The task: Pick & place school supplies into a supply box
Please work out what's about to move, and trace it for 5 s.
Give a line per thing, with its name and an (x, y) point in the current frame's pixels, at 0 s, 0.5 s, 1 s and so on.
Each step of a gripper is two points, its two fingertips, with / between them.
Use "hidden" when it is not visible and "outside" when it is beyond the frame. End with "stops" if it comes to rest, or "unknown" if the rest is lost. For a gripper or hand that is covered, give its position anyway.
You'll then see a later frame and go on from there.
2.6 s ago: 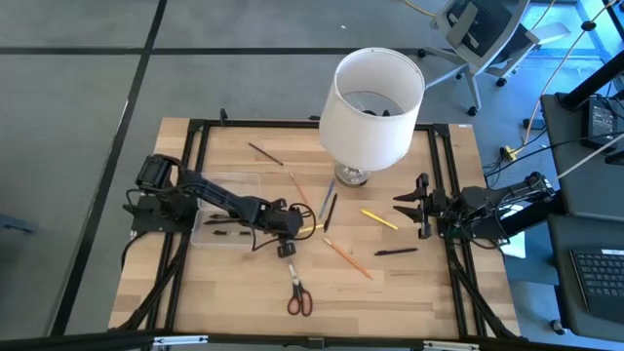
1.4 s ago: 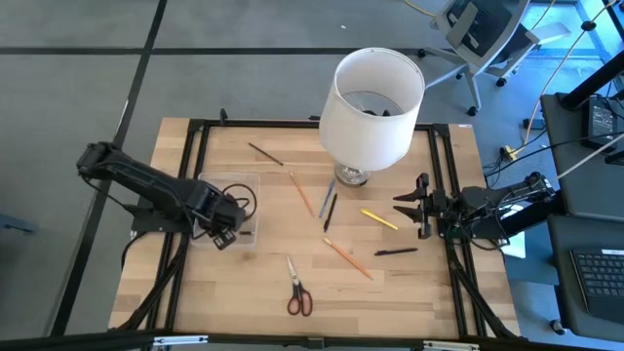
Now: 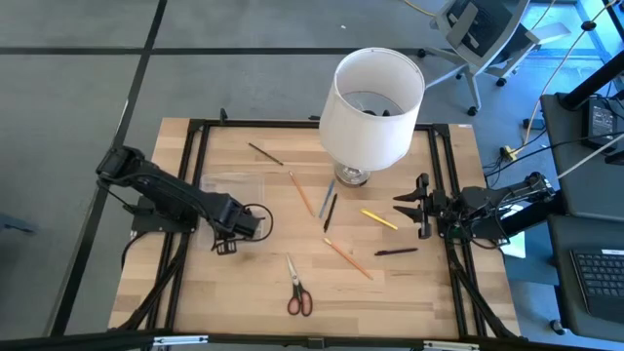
robot's left gripper: (226, 226)/(226, 232) (276, 211)/(279, 214) (306, 206)/(309, 210) (307, 205)/(310, 209) (307, 205)/(310, 209) (307, 205)/(310, 209) (307, 205)/(310, 210) (308, 208)/(311, 212) (308, 208)/(311, 212) (308, 208)/(311, 213) (310, 216)/(312, 221)
robot's right gripper: (393, 207)/(393, 199) (393, 207)/(393, 199) (392, 212)/(391, 206) (389, 222)/(390, 216) (378, 222)/(379, 215) (375, 217)/(378, 207) (372, 215)/(377, 203) (369, 218)/(374, 207) (369, 218)/(372, 209) (370, 217)/(371, 214) (365, 222)/(365, 218)

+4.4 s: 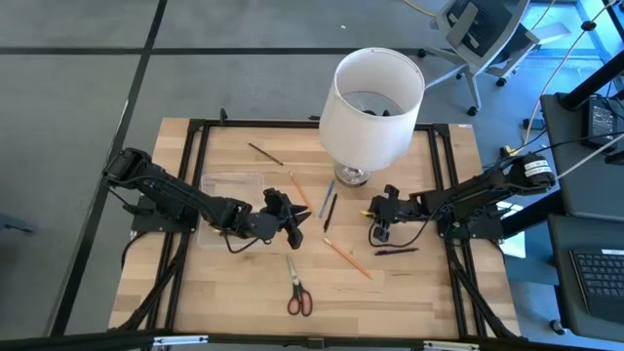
yellow marker: (379, 217) (376, 220) (362, 221) (342, 222) (322, 222) (319, 223) (318, 224) (306, 222) (263, 214) hidden hidden
robot's left gripper: (308, 208)/(311, 213) (310, 216)/(312, 220) (311, 225)/(313, 230) (334, 222)/(335, 228) (338, 222)/(339, 229) (339, 224)/(340, 228) (335, 224)/(336, 226) (320, 221)/(320, 222) (244, 237)/(245, 238) (224, 236)/(224, 237) (224, 233)/(225, 235)
robot's right gripper: (370, 217)/(371, 214) (367, 220)/(368, 217) (347, 209)/(347, 206) (339, 211)/(337, 206) (318, 225)/(316, 219) (315, 227)/(313, 221) (316, 230)/(313, 223) (339, 235)/(334, 219) (352, 239)/(349, 225) (347, 242)/(344, 228) (346, 243)/(344, 229)

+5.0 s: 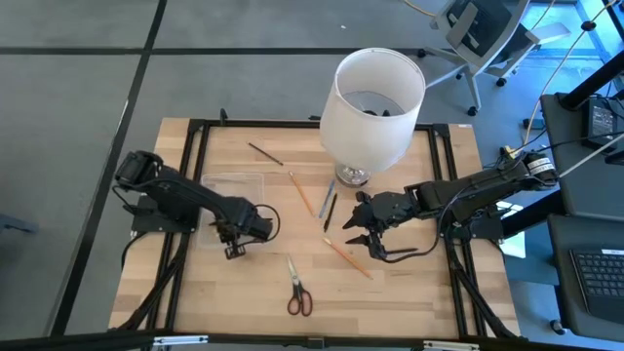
black pen: (396, 252) (396, 252) (396, 252) (396, 252) (396, 252) (396, 252) hidden hidden hidden hidden (355, 231)
robot's left gripper: (224, 233)/(225, 235) (224, 232)/(224, 234) (223, 234)/(223, 237) (220, 231)/(222, 237) (255, 221)/(257, 227) (302, 219)/(303, 225) (306, 232)/(307, 238) (307, 234)/(308, 240) (307, 237)/(308, 243) (311, 238)/(313, 244) (341, 233)/(341, 240)
robot's right gripper: (346, 243)/(344, 229) (351, 243)/(349, 230) (372, 242)/(372, 229) (385, 242)/(385, 229) (406, 254)/(403, 243) (387, 258)/(384, 248) (386, 259)/(384, 249) (384, 255)/(383, 250) (383, 255)/(382, 251) (369, 248)/(368, 244) (357, 222)/(355, 217)

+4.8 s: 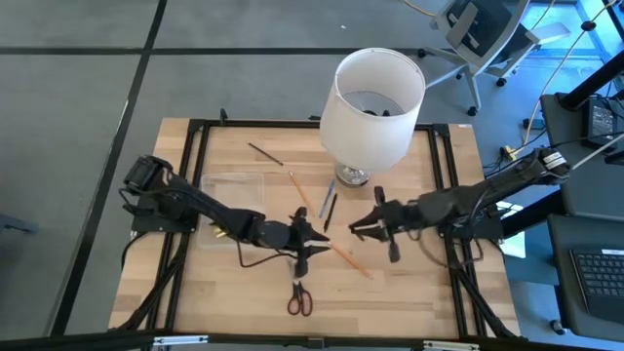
black pen: (357, 234) (353, 227) (339, 225) (336, 224) (335, 224) (313, 224) (279, 223) hidden (233, 236) stops
robot's left gripper: (331, 241)/(331, 248) (343, 227)/(344, 235) (344, 230)/(345, 237) (343, 225)/(343, 231) (343, 225)/(343, 227) (324, 222)/(325, 224) (247, 230)/(248, 232) (232, 232)/(233, 234) (234, 234)/(235, 237) (236, 231)/(238, 237) (290, 247)/(286, 252)
robot's right gripper: (352, 231)/(351, 227) (355, 222)/(353, 217) (338, 220)/(337, 215) (336, 223)/(335, 218) (337, 232)/(335, 220) (359, 230)/(357, 214) (359, 234)/(359, 220) (353, 237)/(354, 224) stops

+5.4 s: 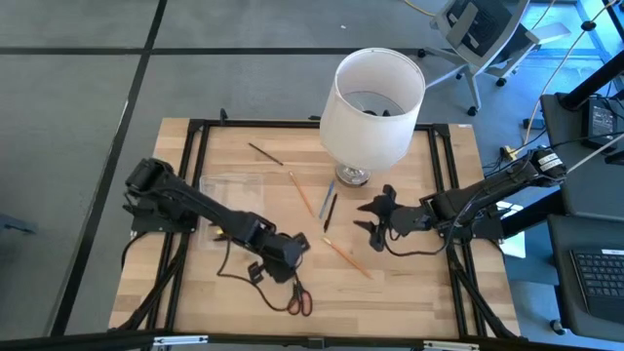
robot's left gripper: (295, 268)/(289, 272) (306, 279)/(300, 282) (301, 295)/(295, 298) (305, 303)/(300, 305) (304, 302)/(301, 303) (307, 300)/(303, 302) (307, 304)/(298, 307) (305, 306)/(298, 308) (305, 304)/(300, 306) (302, 305)/(297, 308) (309, 305)/(304, 308)

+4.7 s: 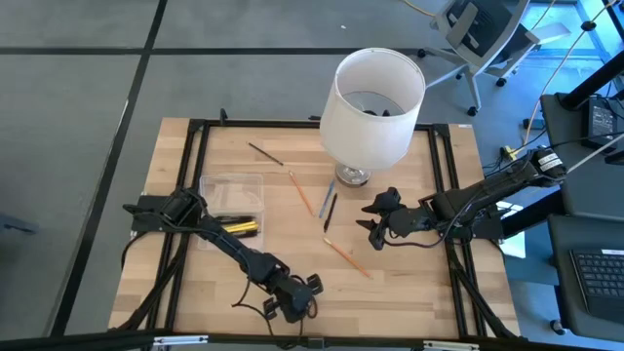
robot's left gripper: (306, 305)/(301, 307) (310, 305)/(303, 308) (306, 302)/(300, 306) (305, 302)/(301, 305) (311, 300)/(308, 304) (318, 293)/(316, 297) (314, 295)/(313, 296) (314, 297)/(309, 305) stops

